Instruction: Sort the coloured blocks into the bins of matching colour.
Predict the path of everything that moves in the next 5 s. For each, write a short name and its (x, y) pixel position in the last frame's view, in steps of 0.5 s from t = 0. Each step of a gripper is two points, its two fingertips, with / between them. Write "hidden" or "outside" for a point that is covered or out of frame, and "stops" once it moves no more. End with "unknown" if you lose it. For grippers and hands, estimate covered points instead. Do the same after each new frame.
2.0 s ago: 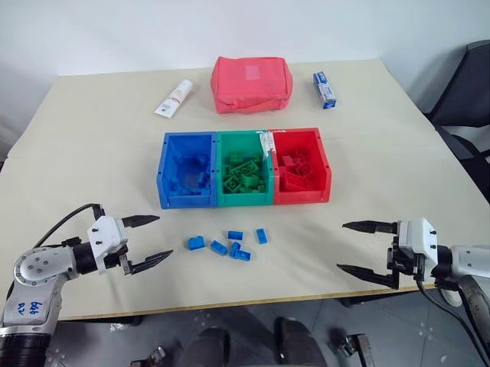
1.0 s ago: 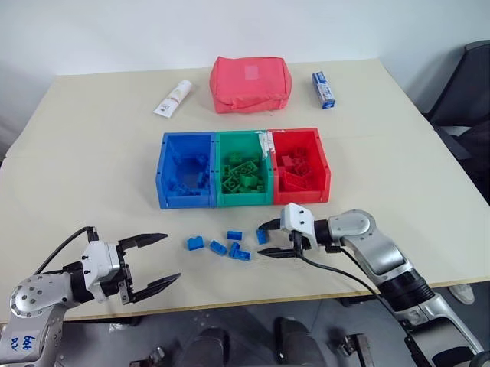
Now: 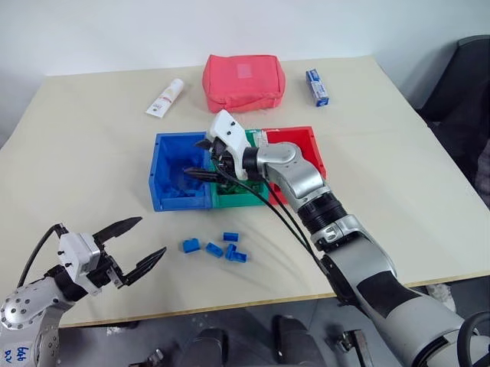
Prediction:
small blue block: (186, 173) (181, 176) (179, 175) (177, 174) (172, 176) (172, 176) (173, 175) (177, 174) (185, 172) stops
small blue block: (239, 257) (238, 257) (239, 256) (240, 256) (220, 214) (181, 169) (183, 190) (185, 189) (192, 187) stops
small blue block: (230, 236) (230, 236) (231, 236) (231, 235) (228, 236) (229, 236) (229, 235) (230, 235) (237, 234) (237, 231) (237, 221)
wide blue block: (191, 245) (190, 245) (192, 244) (193, 244) (189, 245) (190, 245) (191, 245) (192, 244) (199, 242) stops
left gripper: (142, 218)/(167, 247) (151, 224)/(171, 256) (161, 233)/(176, 268) (171, 242)/(180, 281) (158, 227)/(175, 261) (148, 222)/(169, 251) (147, 212)/(167, 241) (170, 212)/(184, 244) (237, 213)/(245, 244) (242, 219)/(246, 237) (242, 217)/(246, 226)
right gripper: (194, 144)/(183, 171) (207, 172)/(196, 200) (223, 210)/(216, 232) (238, 247)/(236, 265) (222, 209)/(220, 221) (196, 156)/(189, 175) (275, 170)/(265, 206) (330, 202)/(318, 239) (329, 224)/(320, 265) (320, 229)/(312, 270) (318, 222)/(311, 261)

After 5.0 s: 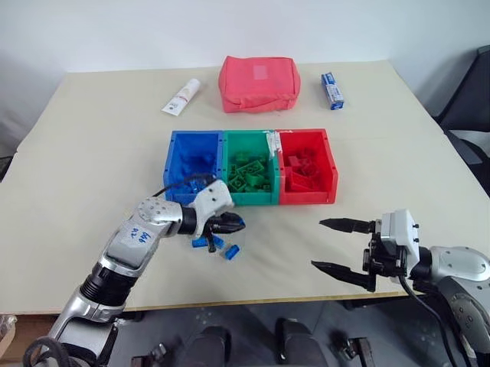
small blue block: (237, 221) (213, 189) (193, 177) (191, 177) (195, 177) stops
small blue block: (231, 252) (230, 252) (229, 252) (228, 252) (230, 251) (232, 251) (234, 233) (201, 171) (196, 170) (196, 174) (196, 175)
small blue block: (217, 241) (215, 241) (214, 242) (213, 242) (215, 241) hidden (214, 244) (214, 244) (214, 244) (215, 244) (213, 229)
left gripper: (242, 217)/(246, 226) (214, 177)/(222, 183) (188, 156)/(211, 168) (135, 209)/(149, 241) (218, 227)/(218, 268) (239, 240)/(238, 270) (240, 227)/(243, 237) (201, 167)/(208, 173) (184, 172)/(194, 189) (161, 200)/(170, 232) (184, 207)/(190, 242)
right gripper: (318, 222)/(311, 261) (315, 196)/(301, 233) (314, 185)/(299, 220) (318, 204)/(308, 242) (318, 227)/(314, 268) (319, 242)/(312, 283) (318, 232)/(309, 272) (322, 190)/(305, 224) (317, 193)/(304, 228) (306, 209)/(301, 248) (307, 212)/(304, 252)

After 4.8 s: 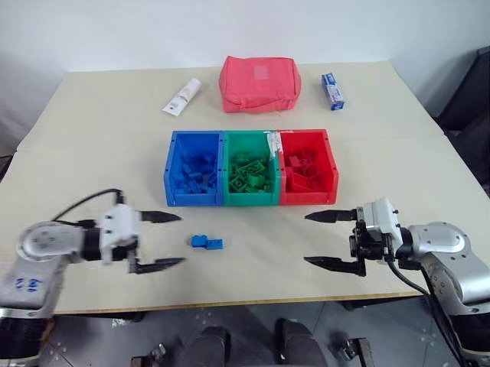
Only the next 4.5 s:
small blue block: (215, 244) (210, 207) (205, 169) (200, 141) (200, 158) (200, 171) (202, 171) (204, 171) (201, 171) (198, 172)
wide blue block: (200, 241) (200, 243) (199, 244) (198, 246) (196, 246) (194, 247) (196, 237) (197, 228) (195, 180) (191, 164)
left gripper: (182, 219)/(186, 258) (188, 190)/(195, 217) (193, 162)/(204, 175) (188, 144)/(201, 150) (148, 186)/(162, 206) (117, 222)/(129, 254) (155, 220)/(165, 243) (193, 217)/(201, 233) (196, 162)/(214, 180) (185, 143)/(211, 163)
right gripper: (304, 217)/(303, 258) (312, 205)/(304, 243) (320, 192)/(305, 228) (322, 187)/(304, 223) (307, 202)/(298, 242) (292, 218)/(291, 261) (300, 218)/(296, 259) (308, 218)/(301, 257) (324, 192)/(307, 227) (332, 181)/(310, 215)

